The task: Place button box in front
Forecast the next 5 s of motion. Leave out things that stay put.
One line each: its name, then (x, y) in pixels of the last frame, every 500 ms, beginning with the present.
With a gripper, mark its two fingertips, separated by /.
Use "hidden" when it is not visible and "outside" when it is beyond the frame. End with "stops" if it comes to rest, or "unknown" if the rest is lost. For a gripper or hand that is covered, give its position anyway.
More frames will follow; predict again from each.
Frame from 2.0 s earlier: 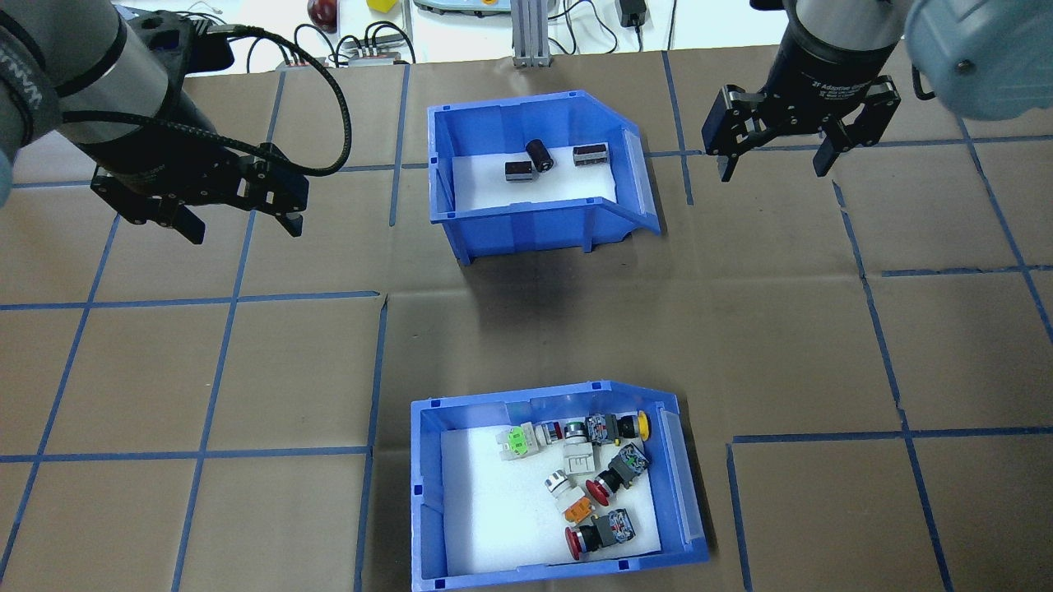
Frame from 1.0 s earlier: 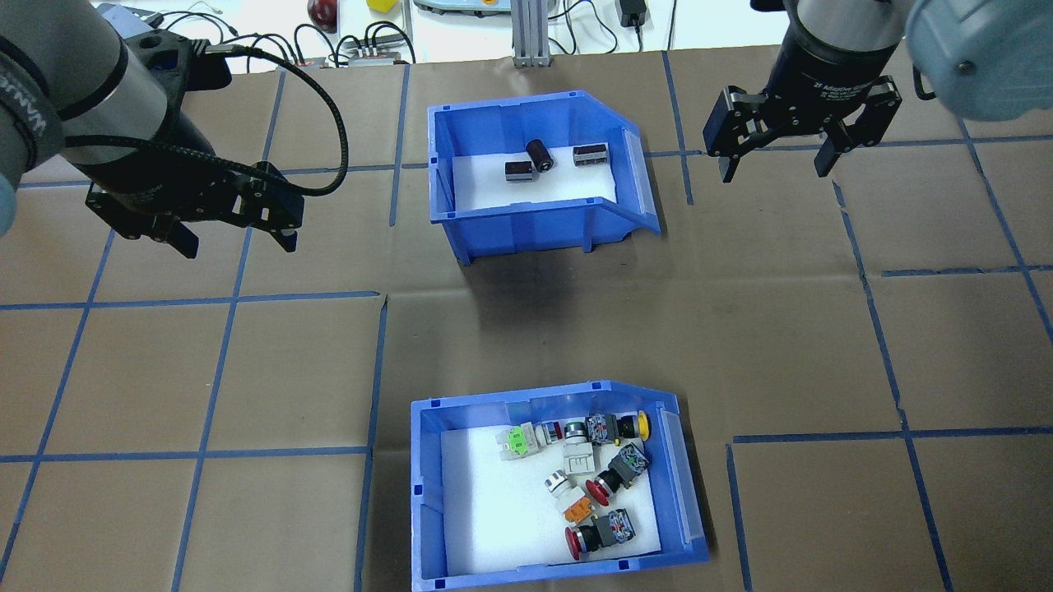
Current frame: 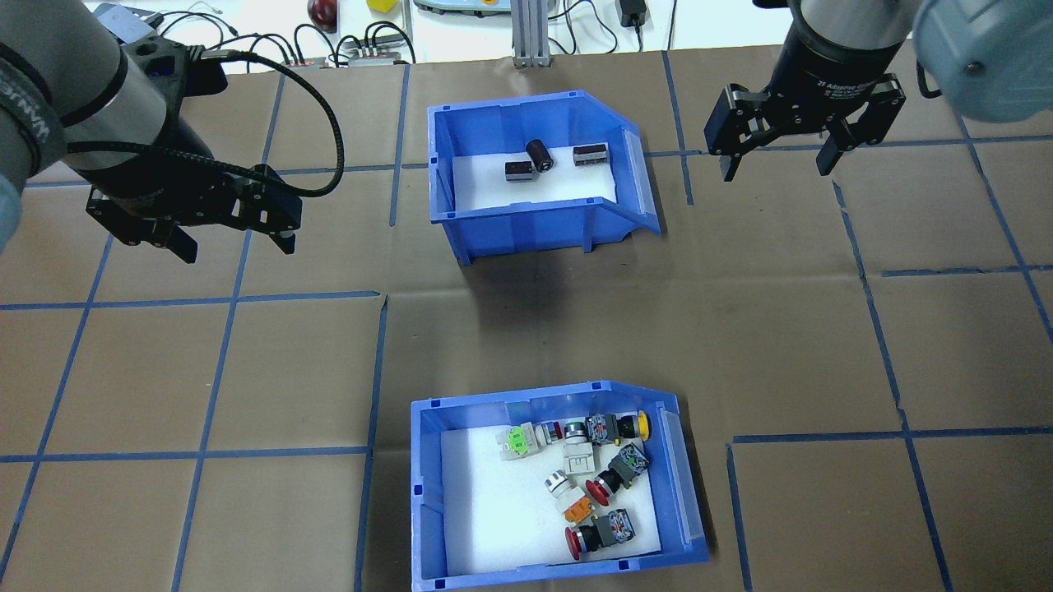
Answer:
robot's left gripper: (194, 252)/(285, 245) (204, 254)/(293, 249) (221, 284)/(308, 268) (235, 358)/(311, 302) (305, 451)/(349, 366) (382, 524)/(404, 429) (432, 558)/(437, 464) (464, 571)/(465, 478) (511, 582)/(514, 492) outside/(535, 511) outside/(533, 527)
robot's right gripper: (729, 173)/(819, 168) (729, 171)/(817, 163) (727, 173)/(807, 150) (714, 174)/(775, 133) (629, 163)/(662, 108) (544, 179)/(558, 123) (520, 213)/(521, 158) (516, 219)/(516, 167) (519, 234)/(520, 198) (525, 224)/(526, 219) (526, 207)/(527, 202)

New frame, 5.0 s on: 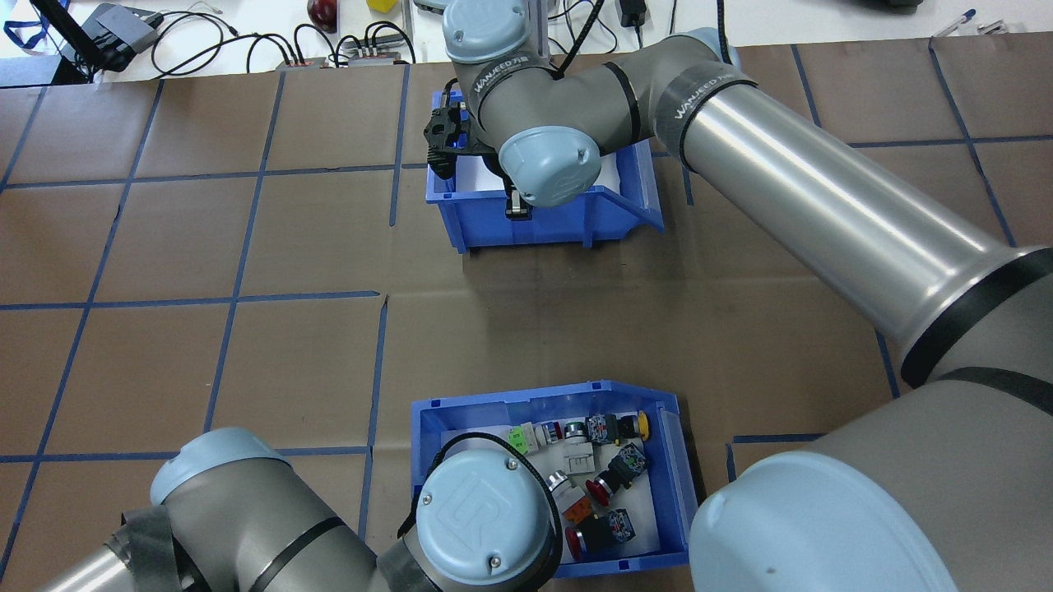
blue bin with push buttons: (555, 483) (555, 483) (555, 482) (558, 477) (559, 443) (533, 355) (520, 274) (529, 205) (537, 168) stops
blue bin with black capacitors: (540, 168) (583, 129) (645, 95) (712, 79) (782, 98) (818, 137) (836, 171) (850, 193) (859, 209) (862, 220) (859, 229)
robot's left gripper: outside/(533, 525) outside/(528, 541) (531, 582)/(532, 556) (549, 566)/(549, 566) (551, 537)/(551, 537) (511, 433)/(511, 433) (509, 334)/(509, 334) (516, 263)/(516, 263) (529, 215)/(529, 214) stops
robot's right gripper: (526, 208)/(526, 204) (563, 173)/(563, 169) (629, 136)/(629, 132) (699, 121)/(699, 116) (784, 145)/(783, 140) (828, 188)/(827, 183) (860, 228)/(858, 223) (880, 249)/(878, 244) (884, 267)/(882, 262) (881, 278)/(880, 273) (877, 286)/(876, 281)

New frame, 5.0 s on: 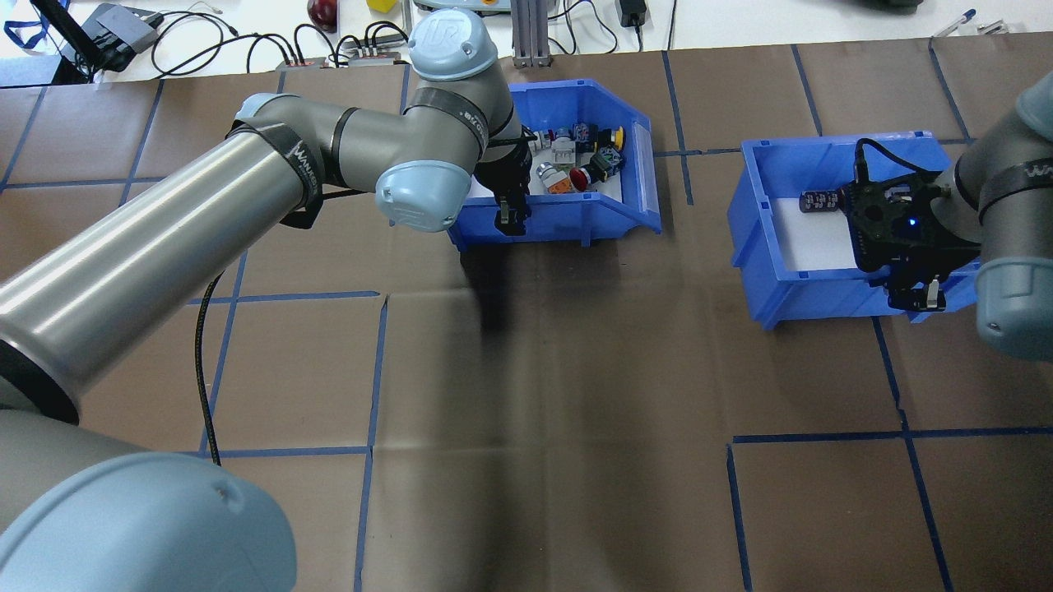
blue bin with black capacitors: (859, 229) (859, 229) (858, 246) (849, 294) (814, 331) (763, 342) (725, 347) (674, 344) (627, 347) (601, 355) (594, 360)
robot's left gripper: (527, 215)/(528, 212) (531, 228)/(534, 202) (527, 229)/(532, 175) (509, 205)/(525, 147) (420, 207)/(474, 156) (331, 220)/(407, 196) (297, 245)/(378, 247) (258, 250)/(340, 254) (250, 237)/(333, 241) (238, 242)/(322, 249) (235, 241)/(319, 248)
robot's right gripper: (877, 286)/(876, 281) (877, 287)/(876, 282) (876, 300)/(875, 294) (866, 367)/(864, 360) (829, 406)/(828, 399) (768, 424)/(767, 416) (722, 427)/(722, 418) (668, 420)/(668, 412) (608, 421)/(607, 413) (585, 452)/(586, 392) (575, 457)/(579, 382)

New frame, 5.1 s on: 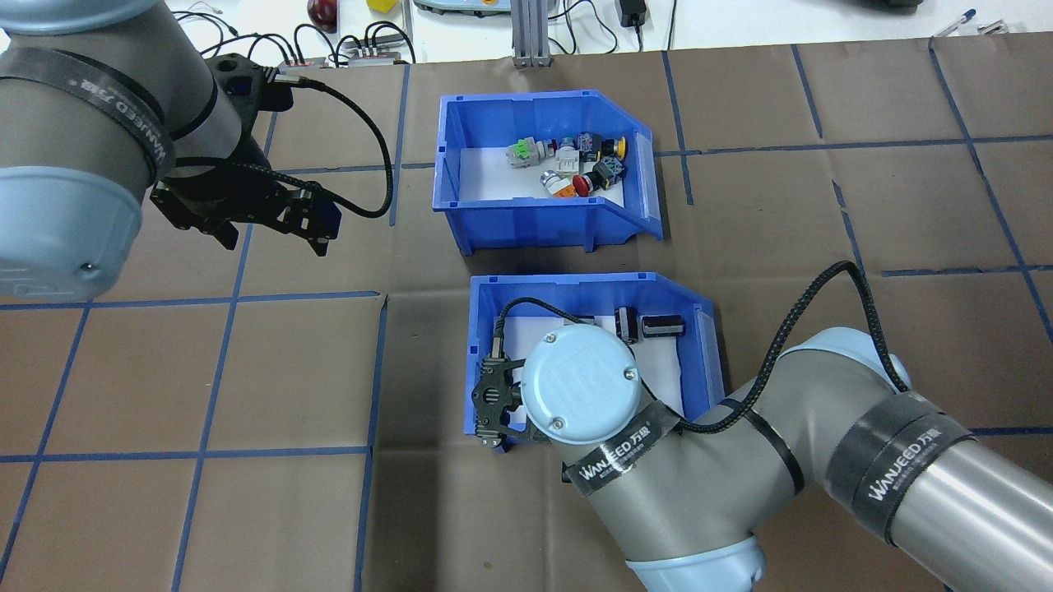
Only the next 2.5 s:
robot's left gripper: (235, 240)/(319, 246) (241, 238)/(324, 244) (246, 244)/(329, 250) (256, 249)/(338, 254) stops
robot's right gripper: (576, 455)/(581, 380) (620, 430)/(632, 348) (716, 342)/(755, 269) (742, 272)/(816, 236) (747, 206)/(832, 191) (736, 197)/(824, 192)

